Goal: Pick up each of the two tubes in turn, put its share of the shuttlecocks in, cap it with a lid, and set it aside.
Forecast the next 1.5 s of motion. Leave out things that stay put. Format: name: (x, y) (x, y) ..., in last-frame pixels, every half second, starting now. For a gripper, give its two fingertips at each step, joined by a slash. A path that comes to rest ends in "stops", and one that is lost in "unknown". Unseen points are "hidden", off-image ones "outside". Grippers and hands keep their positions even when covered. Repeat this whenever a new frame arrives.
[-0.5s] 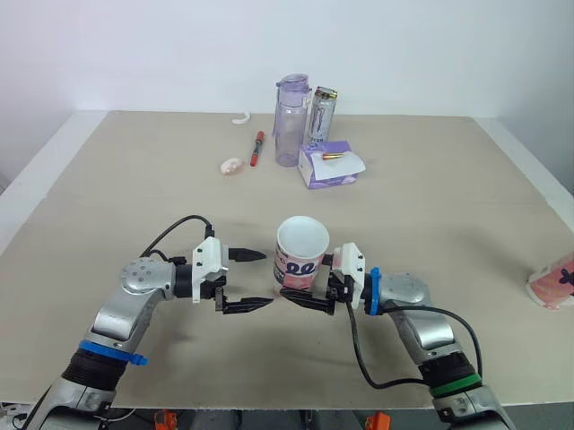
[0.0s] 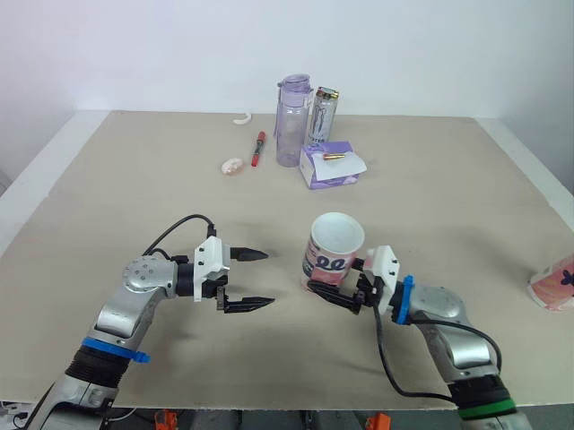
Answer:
pink patterned tube with white lid: (331, 254) (464, 229) (484, 234) (504, 238)
left gripper: (269, 256)/(275, 299) (275, 258)/(280, 302) (278, 258)/(283, 303) (282, 259)/(287, 304)
right gripper: (307, 284)/(323, 250) (420, 245)/(452, 228) (437, 255)/(470, 238) (455, 265)/(489, 248)

